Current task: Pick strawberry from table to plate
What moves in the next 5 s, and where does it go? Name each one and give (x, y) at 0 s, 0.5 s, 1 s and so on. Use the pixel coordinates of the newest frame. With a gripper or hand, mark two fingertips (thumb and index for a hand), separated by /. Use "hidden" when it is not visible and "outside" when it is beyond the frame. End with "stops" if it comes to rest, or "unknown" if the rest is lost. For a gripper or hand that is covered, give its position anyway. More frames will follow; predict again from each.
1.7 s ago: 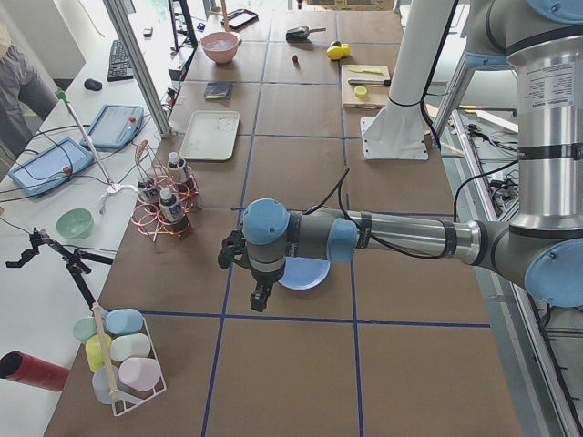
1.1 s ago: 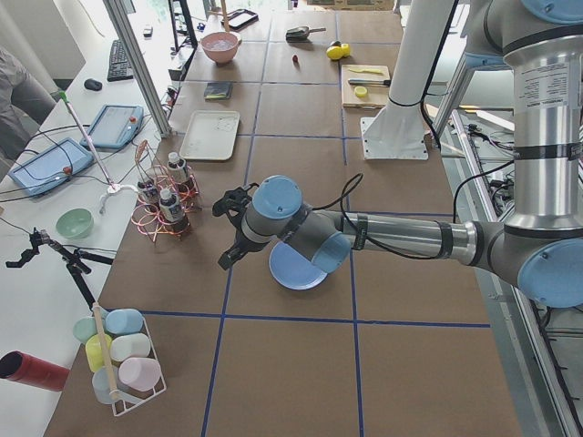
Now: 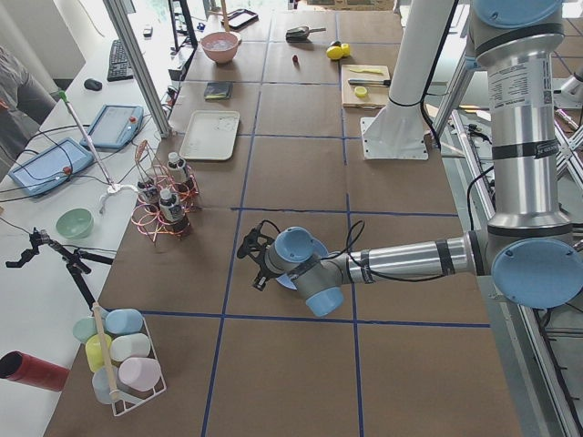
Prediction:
blue plate: (299, 266) (299, 261) (299, 247) (296, 215) (294, 182) (295, 149) (298, 136) (300, 134) (300, 134) hidden (300, 134)
robot's left gripper: (259, 283)/(268, 268) (274, 291)/(282, 275) (282, 287)/(285, 280) (283, 261)/(284, 260) (274, 203)/(275, 202) (282, 163)/(282, 162) (290, 152)/(291, 151) (289, 155)/(293, 146) (283, 157)/(291, 139) (258, 178)/(271, 160) (230, 246)/(243, 221)
robot's right gripper: (294, 12)/(290, 6) (294, 12)/(290, 6) (294, 12)/(290, 6) (294, 12)/(290, 6) (295, 12)/(291, 7) (295, 13)/(291, 7) (295, 13)/(291, 7) (295, 13)/(291, 7) (294, 12)/(290, 6) (288, 13)/(284, 7) (286, 21)/(282, 14)

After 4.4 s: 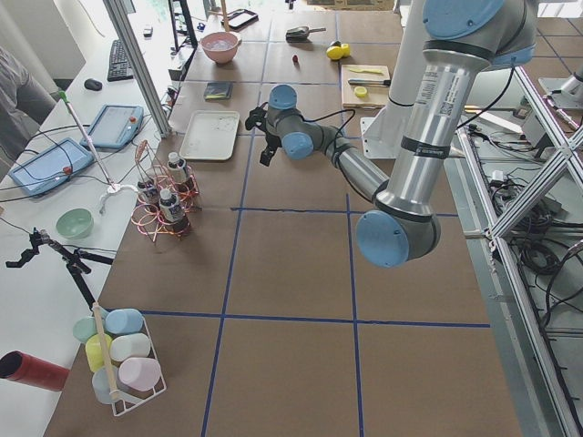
red strawberry: (295, 59) (295, 59) (295, 59) (295, 59) (295, 59) (295, 59) (293, 60) (287, 64) (282, 67) (283, 83) (288, 109)
robot's left gripper: (268, 165)/(280, 148) (236, 222)/(249, 199) (230, 297)/(243, 269) (242, 320)/(254, 288) (243, 319)/(254, 286) stops
robot's right gripper: (290, 12)/(286, 6) (286, 18)/(282, 12) (286, 27)/(283, 21) (290, 36)/(287, 29) (293, 49)/(290, 41) (294, 58)/(291, 50) (295, 63)/(292, 55) (294, 63)/(293, 60) (287, 64)/(286, 61) (277, 85)/(277, 82) (288, 115)/(289, 111)

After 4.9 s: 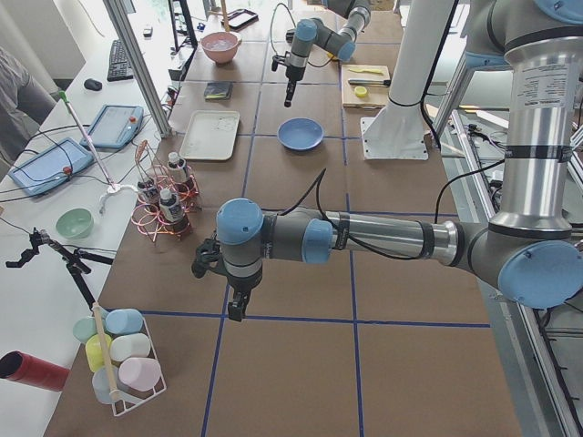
red strawberry: (287, 105) (295, 129) (297, 133) stops
human hand: outside outside outside outside outside outside outside outside (6, 94)/(5, 99) (24, 75)/(22, 81) (41, 58)/(38, 65)
robot's left gripper: (241, 315)/(253, 283) (241, 315)/(253, 283) (241, 316)/(253, 284) (241, 315)/(253, 284) (243, 318)/(255, 286) (246, 320)/(257, 287) (255, 317)/(265, 284) stops
robot's right gripper: (286, 109)/(287, 105) (293, 133)/(294, 129) (297, 137)/(297, 133) (298, 138)/(299, 131) (284, 121)/(285, 110) (270, 79)/(268, 68) (280, 37)/(274, 28) (294, 12)/(291, 4) (301, 11)/(299, 3) stops

